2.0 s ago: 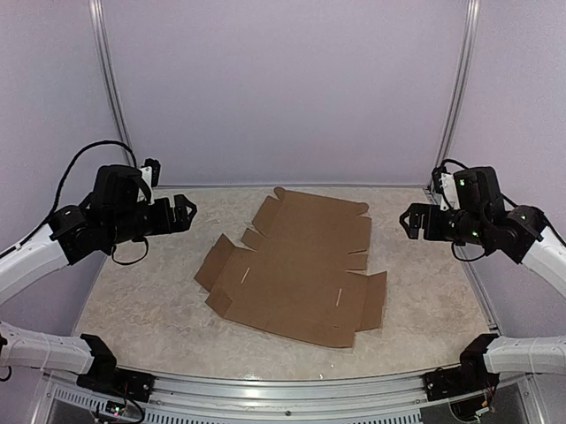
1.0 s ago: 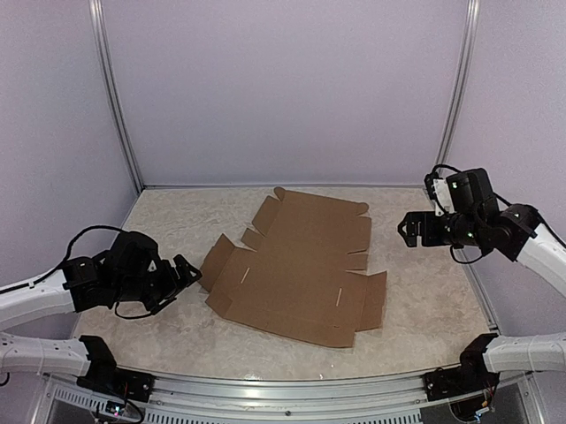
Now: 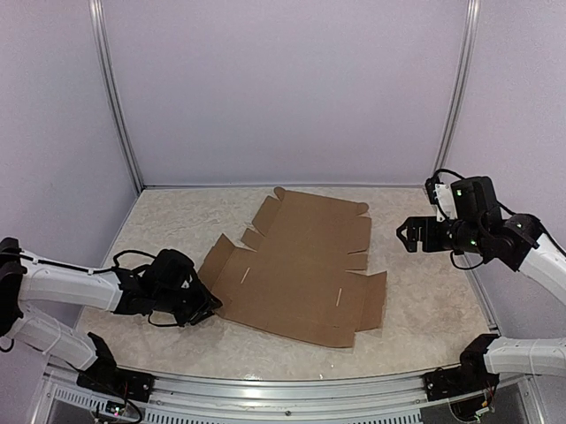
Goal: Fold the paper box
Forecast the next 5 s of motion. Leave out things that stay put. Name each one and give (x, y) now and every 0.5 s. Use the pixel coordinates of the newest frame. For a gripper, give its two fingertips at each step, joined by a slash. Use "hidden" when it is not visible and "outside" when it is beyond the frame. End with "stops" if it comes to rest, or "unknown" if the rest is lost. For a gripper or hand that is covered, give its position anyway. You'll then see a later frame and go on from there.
brown cardboard box: (297, 268) (298, 264) (302, 253) (309, 253) (324, 259) (328, 261) (324, 276) stops
robot's left gripper: (212, 311)/(221, 303) (216, 300)/(217, 300) (225, 274)/(225, 274) (225, 260)/(226, 261) (244, 241)/(244, 242) (249, 233)/(249, 234) (232, 216)/(240, 223) (214, 238)/(229, 238) (226, 279)/(240, 268) (235, 291)/(246, 277) (239, 289)/(249, 275)
robot's right gripper: (398, 232)/(431, 230) (398, 232)/(431, 231) (390, 231)/(420, 227) (373, 240)/(401, 227) (371, 240)/(400, 223) (371, 245)/(399, 227) (365, 244)/(395, 225) (367, 236)/(400, 220) (363, 237)/(396, 222) (370, 233)/(403, 219) (370, 234)/(403, 220)

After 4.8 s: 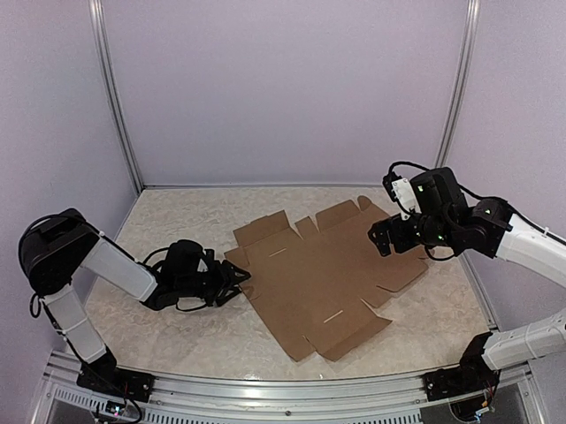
brown cardboard box: (324, 276) (324, 276) (325, 277) (329, 280) (334, 272) (311, 258) (269, 256) (238, 283) (242, 307) (240, 317) (237, 320)
robot's left gripper: (239, 290)/(248, 275) (244, 286)/(252, 273) (246, 288)/(247, 285) (248, 284)/(249, 284) (254, 247)/(255, 247) (227, 230)/(227, 230) (212, 186)/(212, 186) (232, 203)/(232, 203) (278, 224)/(279, 226) (282, 234)/(283, 241) (257, 190)/(265, 201)
robot's right gripper: (370, 234)/(403, 220) (370, 234)/(403, 220) (370, 234)/(403, 220) (367, 236)/(400, 222) (351, 235)/(379, 216) (335, 220)/(355, 186) (333, 205)/(355, 170) (347, 205)/(372, 171) (345, 240)/(365, 204) (341, 243)/(362, 209) (332, 239)/(351, 206)

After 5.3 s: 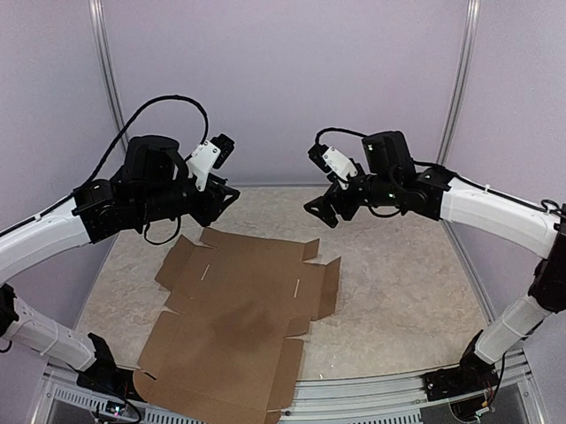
brown cardboard box: (237, 322) (237, 322) (237, 322) (237, 322) (237, 322) (237, 322) (238, 323) (240, 324) (249, 323) (256, 321) (255, 318)
robot's left gripper: (225, 184)/(238, 195) (180, 216)/(204, 220) (173, 238)/(197, 236) (180, 245)/(206, 243) (187, 246)/(213, 244) (187, 244)/(215, 243) (184, 243)/(212, 241) (171, 231)/(200, 229) (161, 225)/(191, 218) (175, 209)/(195, 197) (196, 213)/(196, 213)
robot's right gripper: (306, 208)/(328, 180) (278, 214)/(296, 196) (286, 227)/(300, 221) (284, 240)/(296, 237) (284, 244)/(293, 242) (287, 248)/(291, 247) (289, 237)/(289, 237) (291, 240)/(291, 240) (302, 237)/(302, 237) (303, 242)/(303, 242) (305, 243)/(305, 243)

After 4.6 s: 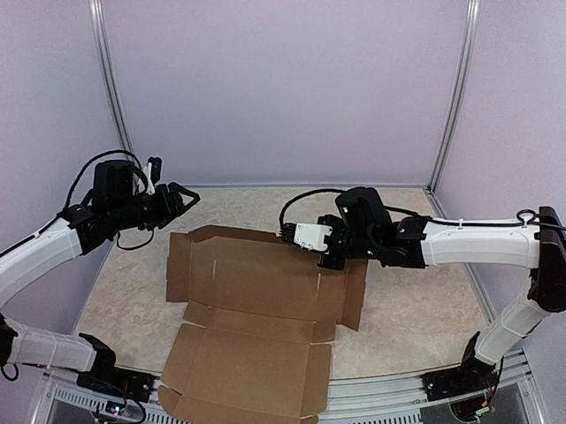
brown cardboard box: (256, 321) (255, 316) (255, 312) (245, 310) (234, 312) (246, 314) (253, 315) (252, 316) (251, 317) stops
robot's left gripper: (184, 207)/(197, 197) (197, 217)/(197, 217) (208, 226)/(208, 226) (219, 219)/(219, 219) (227, 217)/(228, 217) (207, 234)/(212, 231) (189, 268)/(197, 265) (187, 282)/(189, 281) (186, 292)/(186, 292) (194, 291)/(194, 291) (221, 299)/(221, 299)

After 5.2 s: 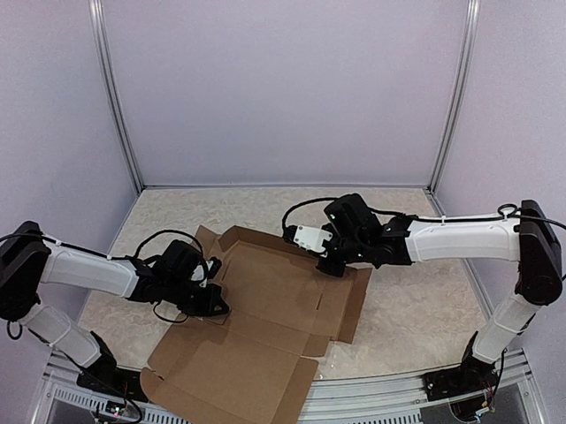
brown cardboard box: (253, 322) (254, 322) (256, 322) (256, 323) (257, 326) (258, 329) (262, 330) (271, 335) stops
robot's left gripper: (227, 310)/(227, 310) (223, 296)/(225, 295) (192, 233)/(207, 230) (187, 215)/(211, 223) (196, 233)/(215, 241) (209, 244)/(215, 246) (215, 247)/(216, 247) (219, 254)/(219, 254) stops
robot's right gripper: (311, 253)/(311, 253) (312, 254)/(312, 254) (309, 251)/(309, 251) (306, 254)/(306, 254) (305, 254)/(305, 254) (305, 253)/(305, 253) (307, 252)/(308, 250) (298, 253)/(300, 229) (287, 260)/(288, 239) (285, 256)/(286, 244) (282, 251)/(283, 247)

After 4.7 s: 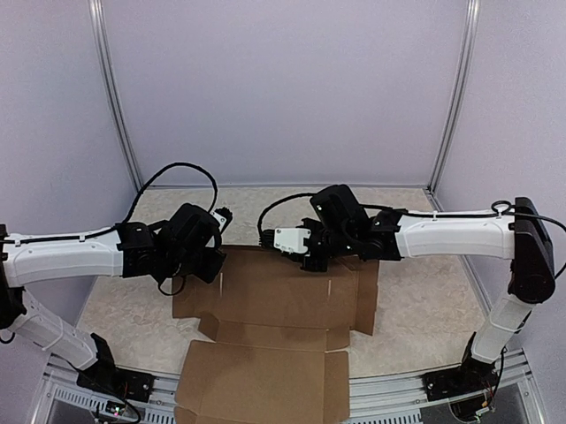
brown cardboard box: (269, 335) (271, 337) (273, 337) (279, 336) (282, 332) (282, 326) (284, 324) (284, 325) (285, 326) (284, 325) (280, 324)
robot's left gripper: (215, 255)/(215, 255) (213, 256)/(217, 258) (191, 227)/(225, 241) (161, 223)/(192, 220) (159, 248)/(182, 236) (184, 268)/(198, 259) (203, 274)/(214, 270) (216, 281)/(227, 281) (220, 274)/(240, 278) (233, 271)/(250, 277) (234, 269)/(238, 270)
robot's right gripper: (284, 255)/(285, 246) (282, 250)/(282, 250) (287, 251)/(287, 251) (296, 251)/(296, 251) (298, 256)/(298, 256) (295, 255)/(295, 255) stops

